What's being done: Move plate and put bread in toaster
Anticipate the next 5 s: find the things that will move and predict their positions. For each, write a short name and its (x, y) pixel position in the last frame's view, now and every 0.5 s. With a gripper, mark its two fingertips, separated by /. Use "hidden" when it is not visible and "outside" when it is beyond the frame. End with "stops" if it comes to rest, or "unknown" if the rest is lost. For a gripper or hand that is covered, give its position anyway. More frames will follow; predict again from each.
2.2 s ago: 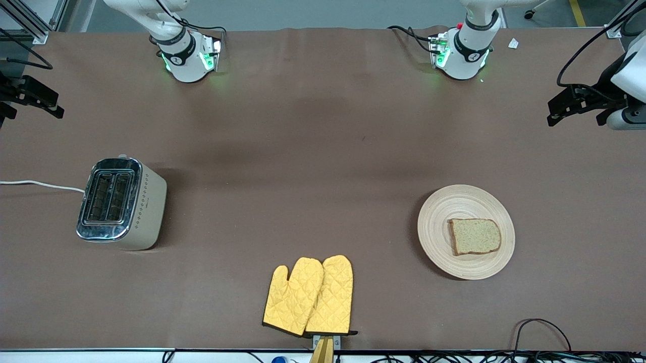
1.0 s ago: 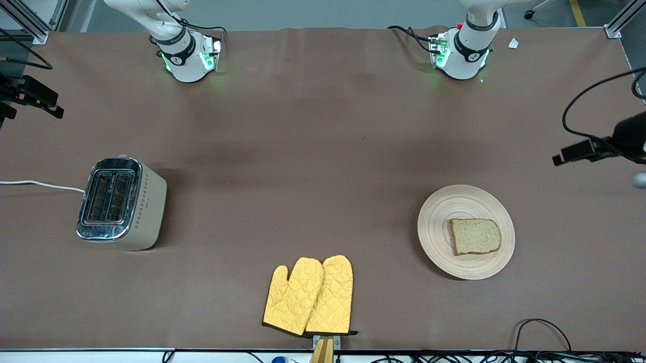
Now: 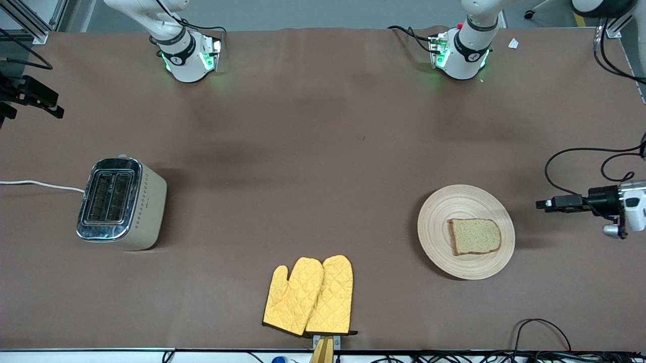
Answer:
round wooden plate: (466, 232) (466, 232) (466, 232) (466, 232) (464, 231) (428, 231) (387, 232) (345, 229) (309, 222) (294, 210) (291, 206)
slice of bread: (474, 236) (474, 236) (474, 236) (474, 236) (470, 234) (434, 235) (394, 236) (353, 233) (318, 225) (302, 213) (299, 209)
robot's left gripper: (537, 206)/(545, 210) (521, 218)/(524, 222) (511, 220)/(513, 223) (507, 223)/(507, 224) (503, 224)/(503, 225) (471, 226)/(472, 227) (431, 232)/(432, 233) (387, 233)/(388, 233) (351, 216)/(352, 217) (331, 200)/(333, 201) (331, 202)/(338, 203)
robot's right gripper: (16, 115)/(61, 115) (16, 115)/(61, 115) (15, 115)/(58, 115) (15, 115)/(58, 115) (15, 115)/(58, 115) (15, 115)/(59, 115) (15, 115)/(59, 115) (15, 115)/(58, 115) (14, 116)/(57, 116) (29, 120)/(69, 120) (111, 167)/(146, 170)

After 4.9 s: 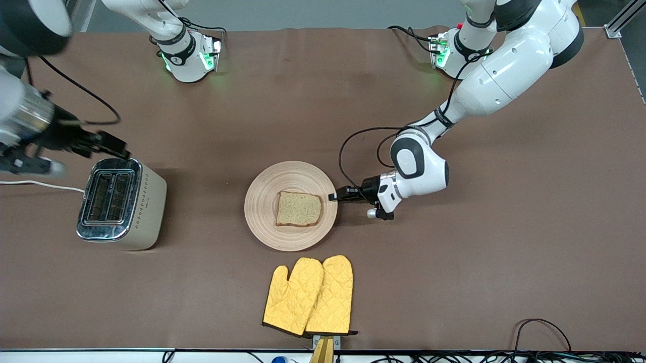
slice of bread: (299, 209) (299, 209) (299, 209) (298, 209) (298, 210) (236, 204) (152, 195) (84, 189) (102, 194) (108, 197) (109, 199)
robot's left gripper: (329, 198)/(333, 199) (360, 225)/(373, 225) (420, 250)/(432, 251) (488, 262)/(504, 263) (517, 245)/(544, 243) (537, 204)/(574, 201) (555, 166)/(600, 162) (555, 140)/(603, 138) (527, 120)/(572, 120) (525, 109)/(568, 109) (525, 109)/(568, 110)
robot's right gripper: (91, 154)/(126, 157) (177, 199)/(208, 202) (255, 213)/(281, 215) (267, 216)/(282, 218) (278, 217)/(279, 217) (226, 214)/(227, 214) (127, 197)/(129, 197) (44, 197)/(46, 197) (71, 204)/(73, 204) (97, 205)/(99, 205) (100, 206)/(106, 206)

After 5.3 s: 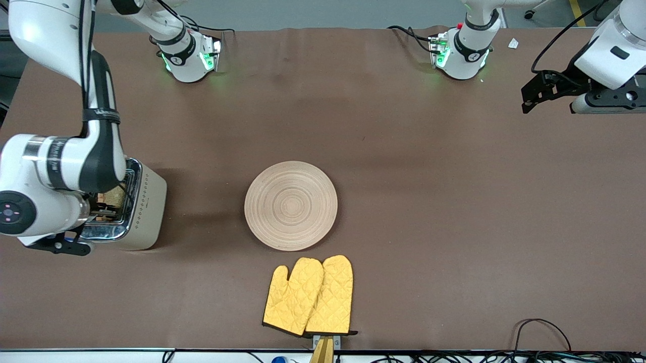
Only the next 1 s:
robot's right gripper: (88, 205)/(110, 209) (49, 187)/(87, 194) (16, 155)/(58, 159)

